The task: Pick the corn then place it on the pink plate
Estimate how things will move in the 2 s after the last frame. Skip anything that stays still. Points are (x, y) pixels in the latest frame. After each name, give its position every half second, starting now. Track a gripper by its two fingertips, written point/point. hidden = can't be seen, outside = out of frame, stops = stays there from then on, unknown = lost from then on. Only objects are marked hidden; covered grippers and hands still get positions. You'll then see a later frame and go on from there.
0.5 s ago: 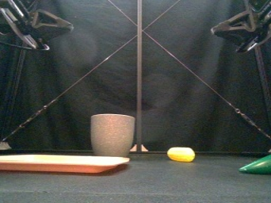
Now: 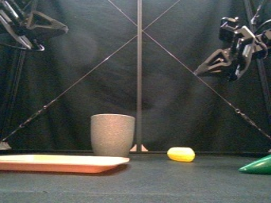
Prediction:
right gripper: (194, 73)/(196, 75) (180, 95)/(183, 104) (176, 115)/(184, 120) (172, 134)/(184, 137) (169, 154)/(185, 153)

